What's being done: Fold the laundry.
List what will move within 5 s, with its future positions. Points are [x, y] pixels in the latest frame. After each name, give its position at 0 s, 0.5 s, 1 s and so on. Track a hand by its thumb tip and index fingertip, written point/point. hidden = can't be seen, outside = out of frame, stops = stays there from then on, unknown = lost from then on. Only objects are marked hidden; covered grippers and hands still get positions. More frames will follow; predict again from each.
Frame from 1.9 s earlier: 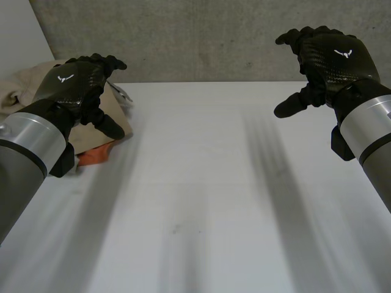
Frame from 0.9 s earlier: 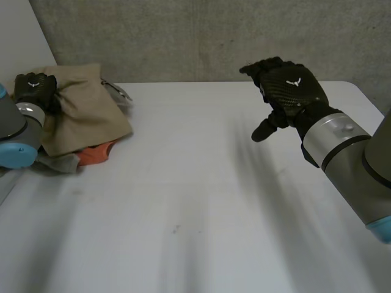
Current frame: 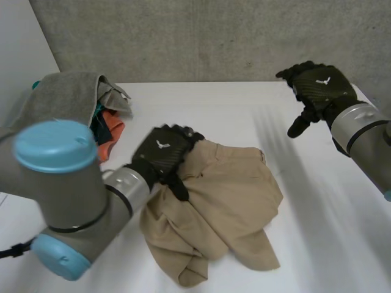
khaki shorts: [211, 206] [214, 206] [186, 168] [160, 170] [148, 194] [146, 200] [146, 199] [162, 184] [182, 166] [194, 156] [193, 156]
left robot hand: [185, 198]/[202, 137] [148, 250]/[175, 185] [139, 131]/[148, 112] [129, 121]/[147, 76] [92, 185]/[104, 126] [103, 236]/[117, 198] [107, 232]/[113, 211] [115, 183]/[116, 154] [126, 126]/[122, 83] [135, 115]/[132, 66] [142, 171]/[147, 129]
right robot hand: [291, 134]/[277, 76] [272, 183]/[228, 147] [252, 137]/[238, 118] [200, 191]/[183, 136] [225, 230]/[198, 176] [229, 223]/[207, 189] [232, 212]/[211, 181] [240, 170]/[225, 130] [250, 120]/[241, 70] [257, 109]/[249, 58] [257, 154]/[246, 119]

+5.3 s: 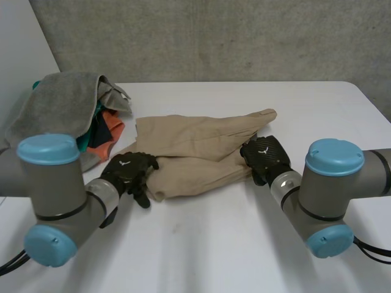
khaki shorts: [192, 156] [201, 153] [208, 128] [203, 99] [209, 116] [225, 157] [232, 174] [216, 112] [207, 120] [206, 143] [202, 128]
left robot hand: [146, 205]/[156, 167] [129, 147]/[135, 126] [118, 78]/[125, 68] [121, 78]/[129, 70] [125, 142]/[139, 121] [126, 215]/[151, 174] [142, 223]/[159, 193] [97, 93]/[108, 79] [97, 54]/[105, 40] [128, 111]/[135, 96] [140, 163]/[149, 148]
right robot hand: [258, 181]/[244, 156] [290, 132]/[271, 106] [288, 84]/[274, 58] [271, 77]/[261, 52] [276, 117]/[264, 93] [291, 169]/[277, 145] [299, 188]/[284, 164] [342, 79]/[331, 65] [315, 60]/[304, 43] [275, 113]/[264, 90] [269, 142]/[258, 121]

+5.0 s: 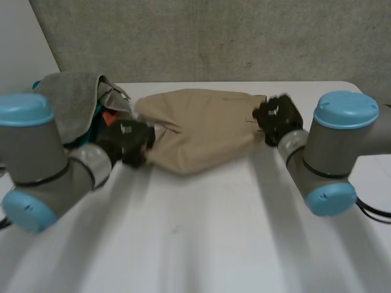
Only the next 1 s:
khaki shorts: [202, 128] [197, 166] [192, 154]
left robot hand: [140, 163]/[149, 148] [126, 200]/[141, 181] [127, 113]/[134, 95]
right robot hand: [269, 142]/[258, 121] [284, 177]/[268, 153] [264, 132]/[255, 104]

